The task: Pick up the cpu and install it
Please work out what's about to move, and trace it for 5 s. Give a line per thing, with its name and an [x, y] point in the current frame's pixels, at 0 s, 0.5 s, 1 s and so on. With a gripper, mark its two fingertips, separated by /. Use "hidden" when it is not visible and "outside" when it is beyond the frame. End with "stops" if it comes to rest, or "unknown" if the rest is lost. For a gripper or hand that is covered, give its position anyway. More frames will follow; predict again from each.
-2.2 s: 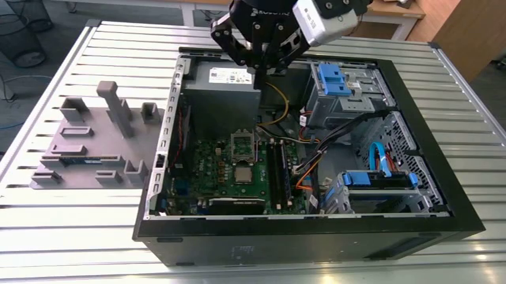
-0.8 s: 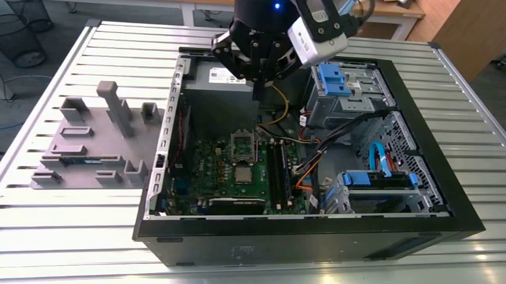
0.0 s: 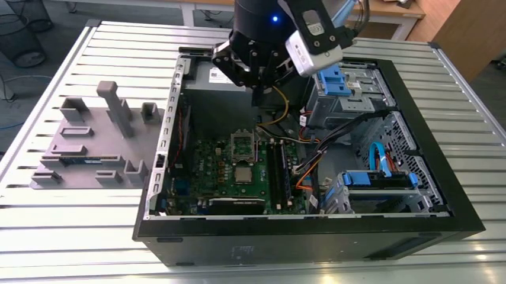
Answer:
gripper: [256, 110]/[256, 110] [256, 113]/[255, 113] [256, 116]/[255, 116] [255, 120]/[255, 120] [255, 123]/[255, 123] [255, 126]/[255, 126] [255, 129]/[254, 129] [254, 132]/[254, 132] stops

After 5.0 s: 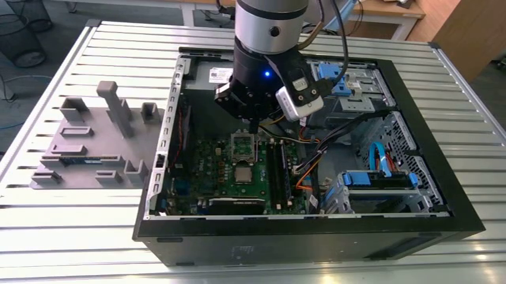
gripper: [255, 136]/[254, 136] [255, 137]/[254, 137] [255, 137]/[254, 137] [255, 138]/[255, 138] [256, 140]/[256, 140] [258, 142]/[257, 142] [260, 143]/[260, 143] [262, 144]/[262, 145] [266, 145]/[265, 145] [269, 146]/[269, 146] [270, 147]/[269, 147]

